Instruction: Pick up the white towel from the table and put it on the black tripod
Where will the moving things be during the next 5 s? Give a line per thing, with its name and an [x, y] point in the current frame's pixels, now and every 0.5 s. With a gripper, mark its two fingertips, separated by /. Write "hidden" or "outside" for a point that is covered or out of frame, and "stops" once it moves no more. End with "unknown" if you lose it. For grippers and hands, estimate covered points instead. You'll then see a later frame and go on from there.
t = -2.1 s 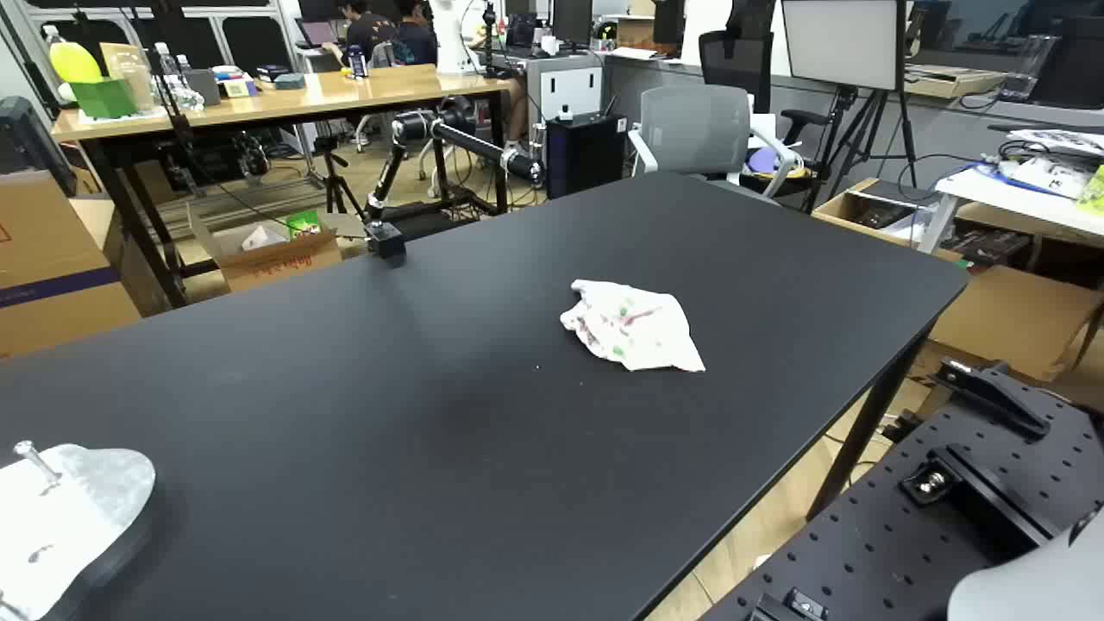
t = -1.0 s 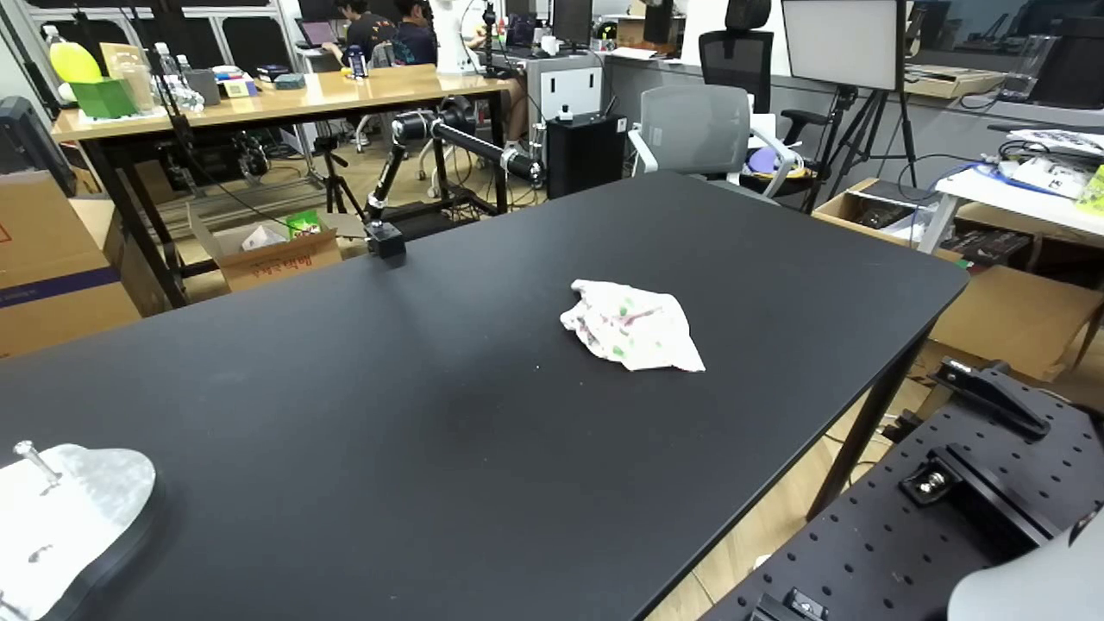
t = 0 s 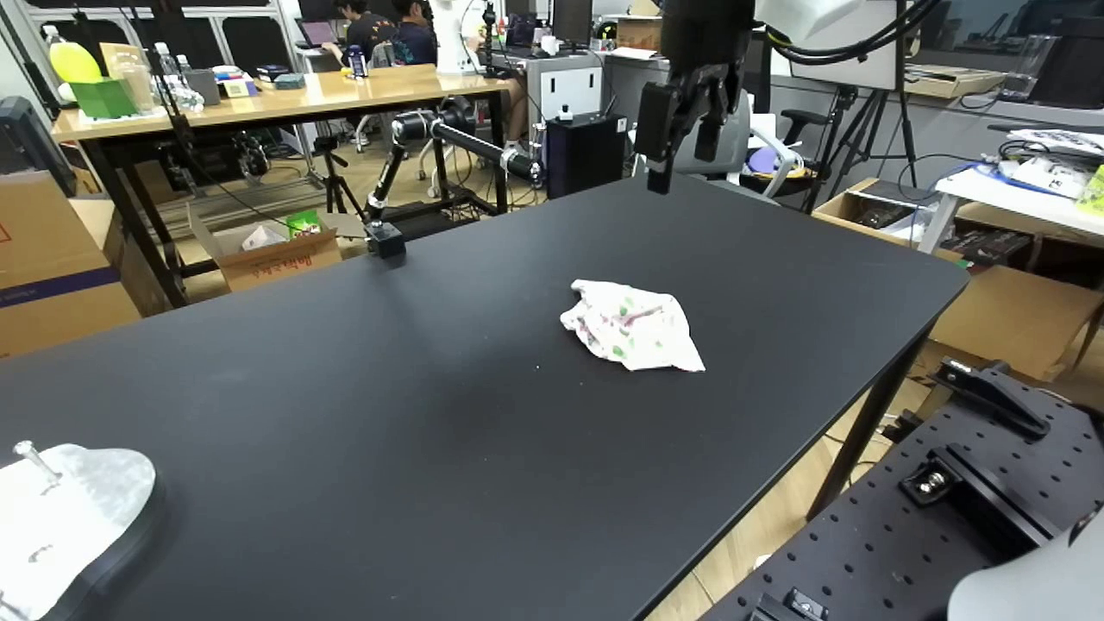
white patterned towel: [633, 326] [633, 326] [633, 326] [633, 326] [633, 326] [633, 326] [633, 326] [628, 300] [613, 231] [580, 128] [535, 66]
gripper: [700, 158]/[659, 189] [685, 169]/[651, 206] [672, 213]/[644, 251] [681, 253]/[657, 291] [684, 281]/[667, 320] [658, 284]/[646, 315] [650, 299]/[646, 309] [642, 284]/[641, 285] [628, 192]/[627, 193] [597, 36]/[595, 37] outside

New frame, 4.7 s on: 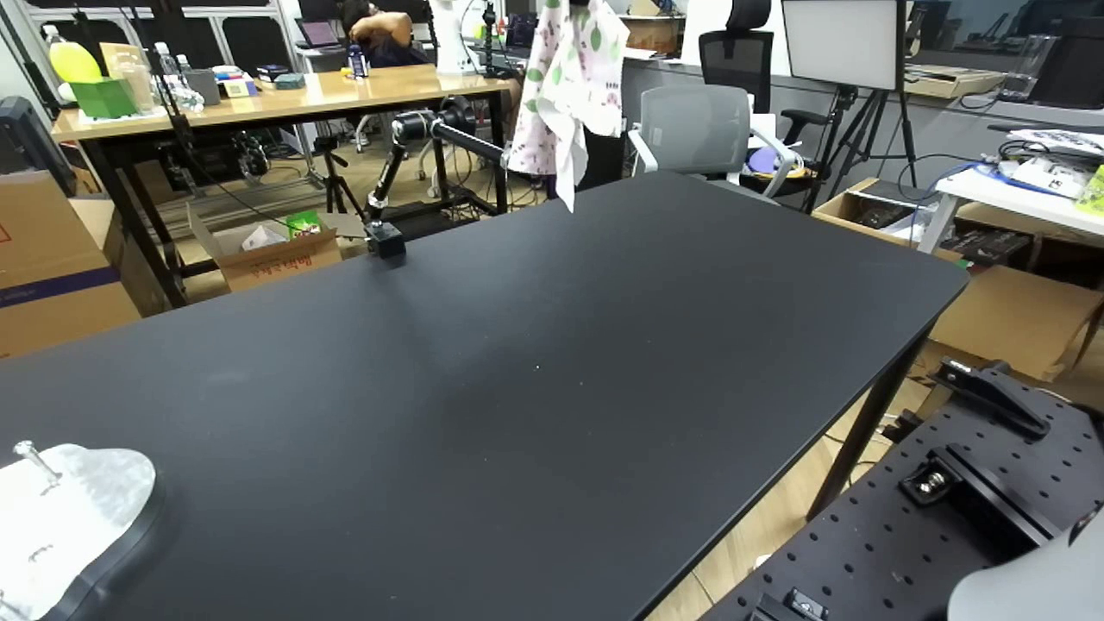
white patterned towel: [568, 90] [518, 54] [489, 40] [498, 57] [515, 78] [526, 94] [540, 114] [553, 134] [553, 143] [547, 142] [532, 141]
gripper: [581, 2]/[580, 2] outside outside outside [529, 11]/[527, 11] [540, 28]/[538, 29] [559, 59]/[557, 59] [583, 91]/[582, 91] [572, 93]/[570, 93] [563, 92]/[562, 92] [575, 98]/[558, 101]

